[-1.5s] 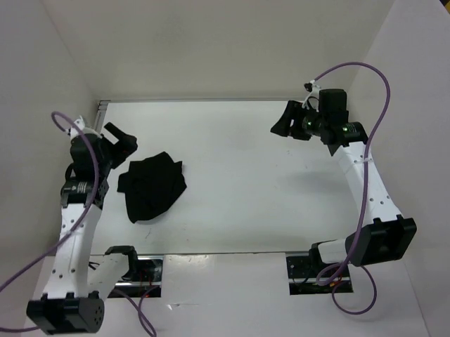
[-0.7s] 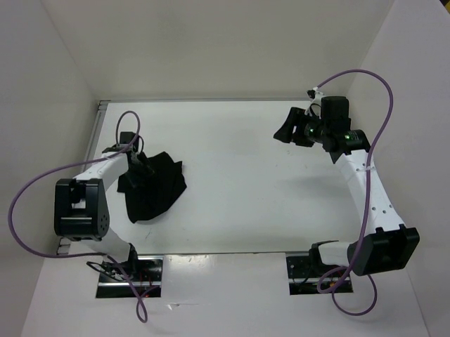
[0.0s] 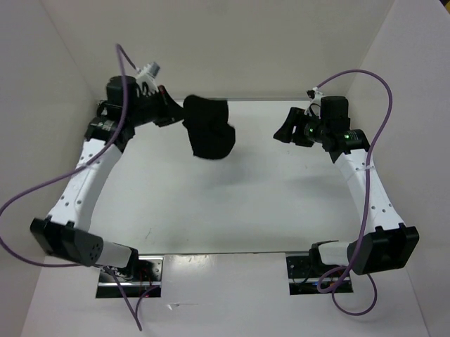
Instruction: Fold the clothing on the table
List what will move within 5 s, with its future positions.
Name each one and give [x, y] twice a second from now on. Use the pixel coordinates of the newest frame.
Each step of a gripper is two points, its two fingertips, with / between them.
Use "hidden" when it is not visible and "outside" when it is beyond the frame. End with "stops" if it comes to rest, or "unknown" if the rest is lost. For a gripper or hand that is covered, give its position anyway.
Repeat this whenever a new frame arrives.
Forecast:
black skirt: [209, 128] [214, 127] [219, 126] [244, 161] [244, 161] [247, 160] [255, 159] [231, 176] [229, 174] [242, 163] [232, 156]
robot's left gripper: [190, 114]/[190, 114] [188, 142]/[188, 142] [205, 112]/[205, 112] [225, 177]/[236, 177] [209, 156]/[223, 155] [203, 160]/[216, 158] [233, 155]/[233, 155] [223, 124]/[223, 124] [251, 139]/[251, 139] [239, 118]/[239, 118] [238, 119]/[238, 119]
robot's right gripper: [275, 135]/[288, 138] [275, 135]/[288, 138] [275, 135]/[288, 138] [274, 137]/[287, 140] [270, 146]/[281, 150] [270, 143]/[282, 147] [273, 140]/[285, 144] [277, 141]/[290, 145] [281, 140]/[294, 144] [292, 139]/[305, 144] [296, 140]/[309, 145]

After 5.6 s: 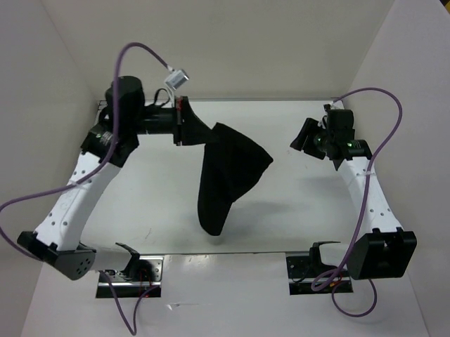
black skirt: [228, 171] [220, 187] [220, 187] [220, 187] [219, 186] [219, 187] [219, 188] [219, 189] [217, 190] [218, 190] [227, 185]
robot's left gripper: [220, 137]/[220, 137] [226, 134]/[227, 133] [199, 146]/[201, 144] [210, 160]/[216, 155] [209, 160]/[217, 156] [202, 160]/[211, 157] [212, 170]/[212, 170] [209, 167]/[209, 167] [209, 168]/[209, 168] [205, 166]/[205, 166] [198, 176]/[198, 176]
robot's right gripper: [292, 145]/[304, 150] [288, 149]/[300, 154] [255, 162]/[263, 163] [248, 164]/[256, 165] [246, 166]/[254, 167] [246, 166]/[253, 168] [246, 165]/[253, 167] [245, 166]/[252, 168] [235, 166]/[240, 167] [247, 161]/[247, 161] [272, 153]/[275, 154]

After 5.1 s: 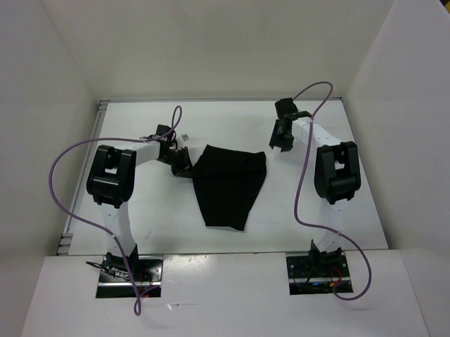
black skirt: [229, 184] [229, 183] [230, 179] [230, 181] [231, 191] [231, 198] [231, 199] [231, 199] [232, 193] [232, 192] [233, 188]
robot's left gripper: [198, 177]/[198, 177] [198, 176]/[202, 174] [200, 154]/[207, 152] [210, 136]/[216, 135] [225, 148]/[225, 148] [210, 164]/[210, 164] [211, 166]/[211, 166] [210, 165]/[210, 165] [202, 162]/[202, 162] [205, 161]/[205, 161] [206, 159]/[206, 159]
robot's right gripper: [274, 148]/[281, 151] [266, 160]/[274, 163] [263, 161]/[271, 164] [263, 162]/[271, 164] [263, 162]/[272, 164] [268, 161]/[276, 163] [262, 166]/[270, 168] [269, 172]/[269, 172] [275, 156]/[283, 160] [269, 157]/[277, 159] [261, 165]/[261, 165]

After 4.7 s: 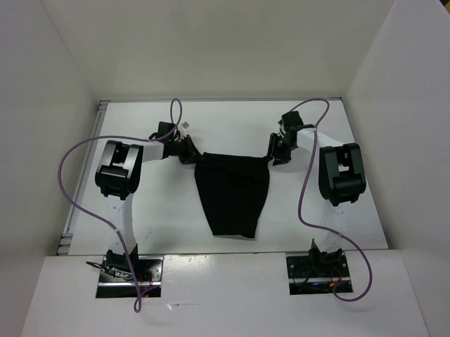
black skirt: [233, 192] [233, 185] [232, 110] [219, 175] [223, 190] stops
robot's left gripper: [205, 160]/[205, 160] [207, 151]/[207, 151] [194, 105]/[194, 105] [182, 125]/[182, 125] [191, 147]/[197, 142] [201, 146]/[208, 142] [190, 142]/[198, 141] [188, 150]/[195, 149] [199, 156]/[199, 156] stops
robot's right gripper: [265, 162]/[272, 164] [263, 152]/[263, 152] [276, 109]/[276, 109] [276, 138]/[276, 138] [260, 142]/[268, 144] [257, 143]/[264, 144] [257, 156]/[264, 157] [257, 157]/[264, 158] [259, 155]/[266, 155] [253, 154]/[259, 155] [252, 153]/[257, 153]

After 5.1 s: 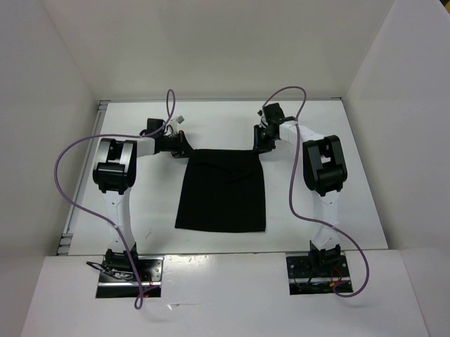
black skirt: [223, 191] [231, 183] [226, 174] [228, 172] [230, 171] [231, 170] [230, 172] [231, 177] [234, 182] stops
robot's left gripper: [198, 155]/[198, 155] [191, 154]/[191, 154] [198, 134]/[198, 134] [202, 127]/[202, 127] [202, 137]/[202, 137] [200, 148]/[200, 148] [197, 145]/[197, 145] [196, 156]/[196, 156] [199, 179]/[202, 175] [198, 166]/[201, 164] [205, 156]/[205, 156]
robot's right gripper: [253, 153]/[256, 153] [265, 140]/[265, 140] [263, 139]/[263, 139] [265, 127]/[265, 127] [261, 133]/[261, 133] [267, 142]/[267, 142] [269, 150]/[269, 150] [268, 160]/[268, 160] [268, 171]/[271, 172] [273, 167]/[273, 167] [247, 153]/[247, 153]

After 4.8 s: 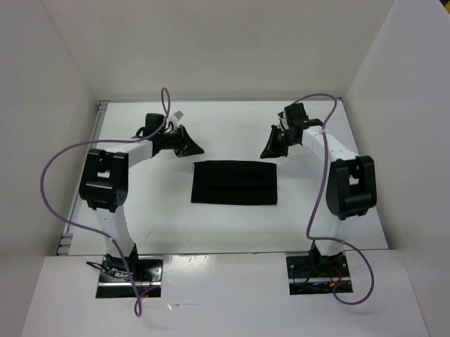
black skirt: [234, 183] [234, 183] [234, 183] [234, 183] [234, 183] [234, 183] [234, 183] [234, 183] [231, 189] [228, 194] [228, 194]
robot's left gripper: [204, 151]/[204, 151] [204, 162]/[204, 162] [204, 170]/[204, 170] [205, 167]/[205, 167] [203, 162]/[203, 162] [205, 164]/[205, 164] [207, 166]/[207, 166] [207, 166]/[207, 166] [207, 166]/[207, 166] [207, 167]/[207, 167] [206, 157]/[206, 157]
robot's right gripper: [261, 157]/[261, 157] [236, 158]/[236, 158] [226, 170]/[226, 170] [223, 190]/[223, 190] [229, 178]/[230, 178] [217, 186]/[222, 184] [207, 189]/[211, 185] [203, 187]/[207, 185] [195, 184]/[195, 184] [195, 199]/[199, 196] [239, 193]/[243, 192]

